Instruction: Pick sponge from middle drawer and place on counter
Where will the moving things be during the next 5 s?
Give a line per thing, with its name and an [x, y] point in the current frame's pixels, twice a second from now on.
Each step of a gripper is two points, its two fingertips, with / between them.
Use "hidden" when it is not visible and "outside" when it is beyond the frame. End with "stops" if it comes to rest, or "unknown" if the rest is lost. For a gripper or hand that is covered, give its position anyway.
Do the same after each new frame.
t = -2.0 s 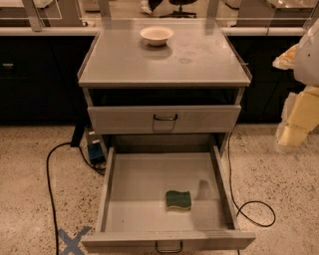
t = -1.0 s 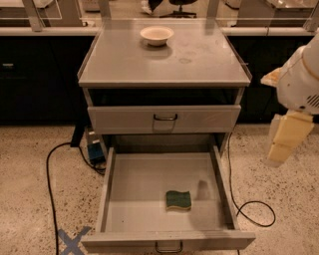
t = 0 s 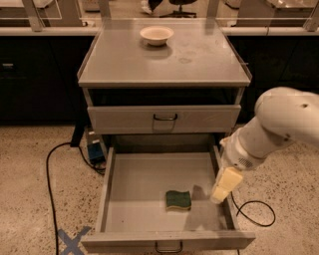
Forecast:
robot gripper with yellow fingers: [215, 201]/[221, 142] [201, 207]/[210, 153] [197, 211]/[207, 157] [182, 224]/[194, 171] [170, 232]/[184, 182] [164, 233]/[178, 187] [163, 228]/[178, 184] [168, 222]/[183, 185] [170, 215]/[186, 183] [168, 215]/[184, 184] [162, 214]/[179, 186]

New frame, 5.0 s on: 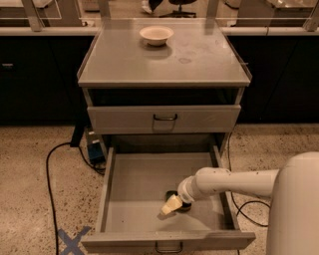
green and yellow sponge: [178, 200] [178, 200] [177, 201] [176, 202] [175, 202] [174, 202] [174, 178] [176, 146] [177, 131] [180, 121] [179, 103]
robot gripper with yellow fingers: [162, 214]/[179, 186] [163, 216]/[179, 188] [164, 218]/[179, 191] [165, 216]/[178, 195] [168, 210]/[176, 199] [168, 209]/[175, 199] [169, 184]/[176, 173] [172, 153]/[178, 141] [175, 138]/[180, 126] [178, 127]/[183, 115] [177, 109]/[182, 98]

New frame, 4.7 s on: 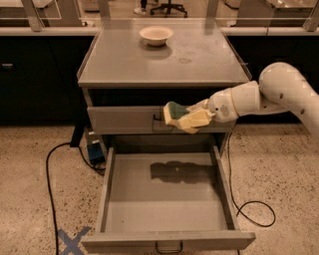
green and yellow sponge: [181, 118] [178, 96] [176, 74] [184, 49] [186, 44] [192, 43] [197, 44] [199, 46] [195, 52] [192, 59] [189, 66]
robot gripper with yellow fingers: [178, 124]/[183, 112] [177, 101]/[181, 91] [175, 79]/[179, 71] [183, 54]/[187, 46] [185, 49]/[189, 41] [189, 48]/[194, 41] [193, 48]/[199, 41] [195, 50]/[201, 43] [189, 55]/[197, 48] [186, 62]/[194, 55] [182, 69]/[191, 61]

